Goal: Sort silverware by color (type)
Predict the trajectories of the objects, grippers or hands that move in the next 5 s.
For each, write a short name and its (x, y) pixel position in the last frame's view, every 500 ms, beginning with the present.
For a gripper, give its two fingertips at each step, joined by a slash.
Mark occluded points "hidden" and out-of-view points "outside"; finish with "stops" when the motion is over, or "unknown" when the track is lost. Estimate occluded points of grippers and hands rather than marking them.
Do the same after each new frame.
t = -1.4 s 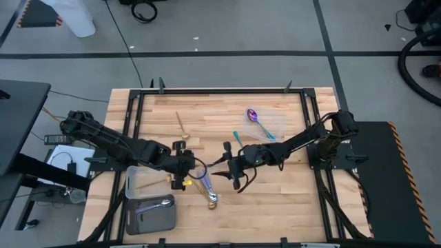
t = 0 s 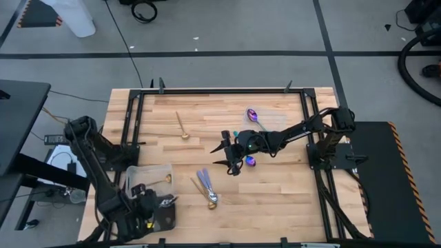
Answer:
robot's left gripper: (155, 211)/(155, 213) (148, 215)/(148, 217) (146, 211)/(146, 213) (144, 210)/(146, 215) (157, 205)/(158, 211) (174, 187)/(174, 193) (185, 169)/(184, 175) (205, 167)/(203, 172) (208, 173)/(205, 178) (213, 177)/(210, 181) (212, 177)/(209, 181)
robot's right gripper: (213, 162)/(210, 153) (213, 164)/(211, 155) (214, 168)/(211, 158) (214, 168)/(211, 158) (216, 171)/(213, 162) (218, 176)/(216, 166) (220, 183)/(219, 173) (231, 179)/(231, 170) (238, 170)/(239, 161) stops

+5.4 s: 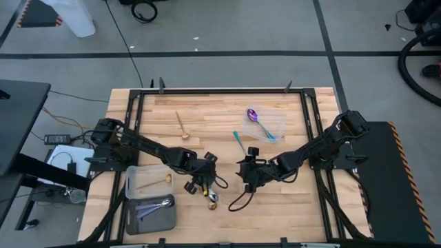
blue-handled silver spoon: (207, 187) (207, 187) (207, 185) (205, 186) (203, 188) (201, 189) (197, 196) (181, 203) (164, 207) (156, 208) (154, 209)
robot's left gripper: (212, 176)/(209, 180) (209, 180)/(206, 185) (206, 181)/(204, 185) (203, 183)/(202, 186) (203, 181)/(202, 183) (200, 188)/(199, 191) (190, 199)/(189, 201) (173, 206)/(173, 209) (162, 211)/(162, 214) (148, 212)/(149, 215) (149, 212)/(150, 214)
robot's right gripper: (236, 172)/(237, 163) (235, 172)/(236, 163) (235, 172)/(235, 163) (233, 169)/(233, 160) (231, 163)/(231, 153) (227, 158)/(228, 149) (224, 154)/(223, 145) (221, 148)/(221, 139) stops

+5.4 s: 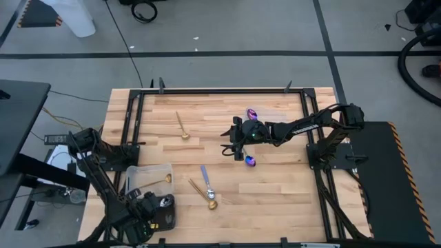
robot's left gripper: (149, 211)/(151, 214) (149, 209)/(151, 215) (157, 197)/(158, 203) (160, 196)/(161, 202) (169, 176)/(169, 182) (174, 183)/(174, 189) (176, 184)/(176, 190) (196, 170)/(194, 175) (206, 175)/(204, 180) (204, 183)/(201, 188) (203, 186)/(199, 190)
robot's right gripper: (221, 145)/(220, 136) (221, 145)/(220, 136) (222, 150)/(221, 141) (226, 159)/(226, 150) (229, 166)/(228, 157) (230, 168)/(230, 159) (228, 164)/(228, 155) (228, 165)/(228, 156) (231, 172)/(231, 163) (234, 175)/(234, 166) (236, 178)/(237, 168)

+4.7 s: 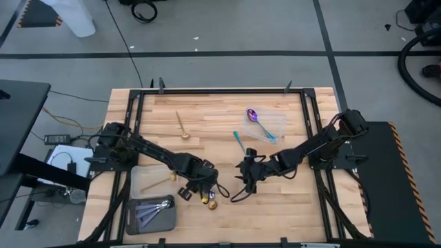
blue-handled silver spoon: (207, 183) (208, 183) (208, 183) (216, 174) stops
gold spoon: (205, 194) (205, 194) (205, 194) (208, 194) (208, 194) (208, 194) (209, 194) (209, 194) (209, 194) (207, 191) (198, 180)
gold spoon: (204, 195) (204, 195) (205, 196) (210, 203) stops
robot's left gripper: (203, 184)/(200, 189) (204, 184)/(200, 189) (203, 183)/(200, 187) (200, 185)/(199, 186) (201, 183)/(201, 184) (202, 183)/(202, 184) (212, 187)/(211, 191) (214, 192)/(213, 197) (211, 195)/(211, 195) (208, 190)/(208, 190) (203, 180)/(203, 181)
robot's right gripper: (235, 176)/(235, 167) (236, 178)/(237, 169) (235, 176)/(236, 167) (234, 175)/(234, 165) (232, 168)/(232, 159) (230, 161)/(231, 152) stops

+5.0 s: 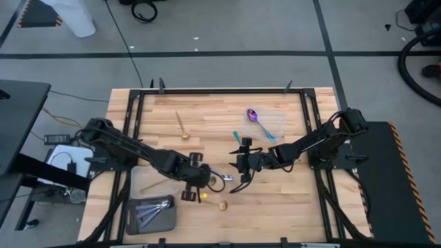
gold spoon: (198, 180) (179, 179) (167, 180) (164, 181) (160, 182) (160, 184) stops
robot's left gripper: (203, 180)/(203, 181) (183, 178)/(183, 178) (171, 180)/(171, 180) (160, 177)/(160, 178) (162, 180)/(162, 181) (164, 181)/(165, 183) (166, 177)/(167, 180) (167, 165)/(168, 169) (173, 154)/(173, 157) (179, 144)/(177, 147) (187, 137)/(186, 141)
robot's right gripper: (229, 162)/(230, 153) (226, 160)/(227, 151) (224, 162)/(223, 152) (222, 160)/(222, 151) (222, 161)/(222, 152) (223, 161)/(222, 152) (224, 164)/(224, 155) (227, 170)/(226, 160) (230, 175)/(230, 165) (233, 178)/(233, 169) (234, 178)/(234, 169)

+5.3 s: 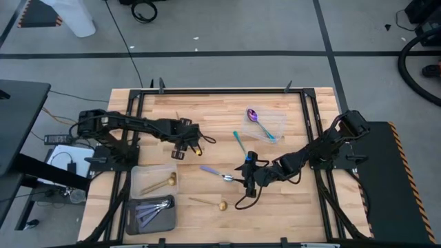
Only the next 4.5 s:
robot's left gripper: (189, 137)/(188, 144) (186, 135)/(185, 142) (186, 138)/(186, 138) (191, 140)/(191, 141) (190, 150)/(190, 150) (180, 161)/(180, 161) (174, 166)/(175, 166) (169, 178)/(169, 178) (165, 184)/(166, 184) (170, 186)/(170, 186)
robot's right gripper: (234, 179)/(235, 170) (234, 179)/(235, 169) (234, 178)/(235, 169) (233, 170)/(234, 161) (230, 158)/(231, 149) (224, 151)/(225, 142) (221, 144)/(222, 135) (220, 142)/(221, 133) (220, 143)/(220, 134) (220, 146)/(220, 137)

